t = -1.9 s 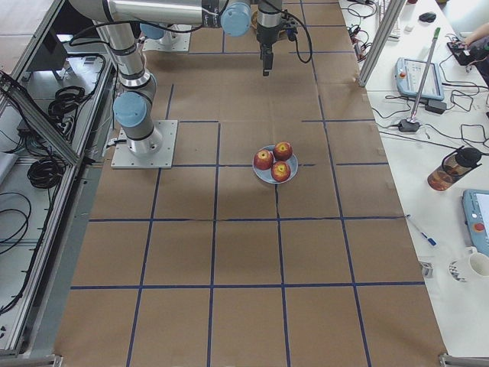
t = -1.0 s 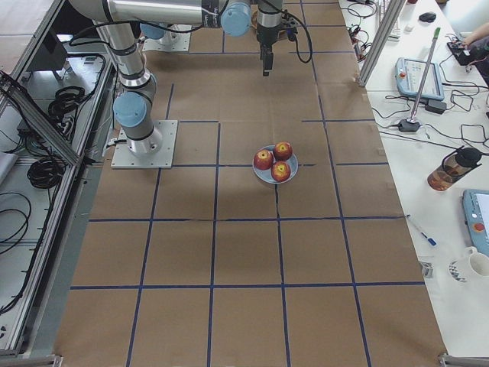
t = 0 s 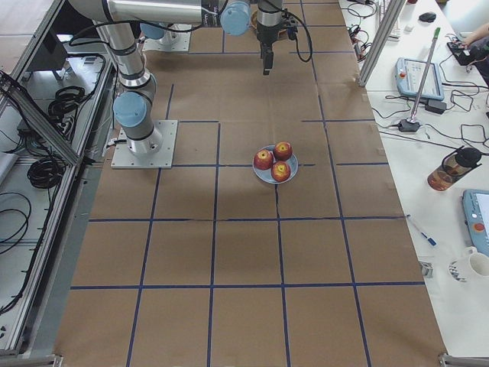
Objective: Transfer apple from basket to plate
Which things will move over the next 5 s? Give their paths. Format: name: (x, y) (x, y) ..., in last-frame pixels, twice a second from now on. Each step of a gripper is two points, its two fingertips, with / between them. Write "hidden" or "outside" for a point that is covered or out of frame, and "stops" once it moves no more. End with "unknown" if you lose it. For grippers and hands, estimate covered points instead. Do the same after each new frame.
robot's left gripper: outside outside outside outside outside/(276, 8) (280, 9)/(277, 17) (280, 16)/(277, 25) (277, 18)/(274, 27) (274, 20)/(271, 28) (274, 21)/(272, 26) (279, 16)/(278, 23)

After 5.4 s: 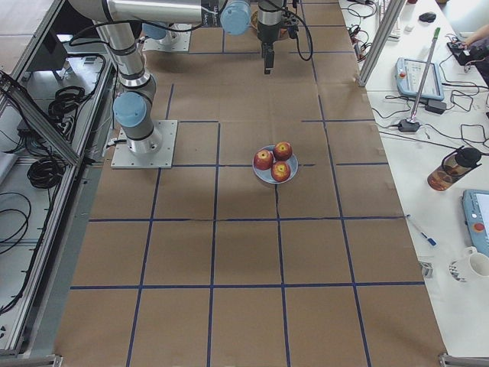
robot's left gripper: (278, 27)/(278, 33) (271, 55)/(271, 62) (271, 75)/(272, 82) (270, 78)/(271, 85) (269, 77)/(269, 85) (269, 67)/(270, 78) (268, 17)/(268, 27) outside outside outside outside
robot's right gripper: (265, 59)/(267, 74) (265, 59)/(267, 74) (265, 59)/(267, 74) (265, 59)/(267, 74) (265, 59)/(267, 74) (265, 59)/(267, 74) (265, 58)/(267, 73) (266, 56)/(268, 71) (272, 50)/(273, 64) (272, 57)/(272, 69) (270, 70)/(271, 82)

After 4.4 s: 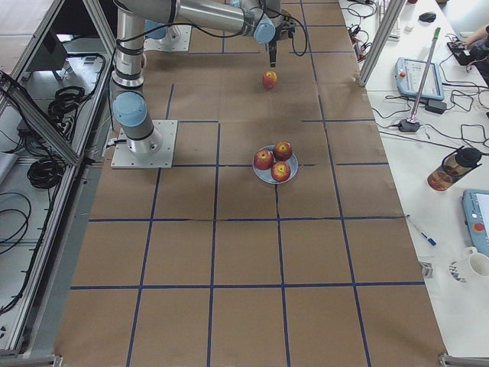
red-yellow apple: (269, 80) (269, 80) (269, 79) (272, 77) (276, 78) (279, 103) (283, 127) (280, 140) (277, 151) stops
robot's right gripper: (273, 54)/(273, 66) (270, 68)/(271, 80) (269, 75)/(270, 87) (270, 80)/(270, 88) (277, 76)/(277, 84) (290, 94)/(291, 102) (284, 126)/(285, 136) (274, 149)/(276, 160) stops

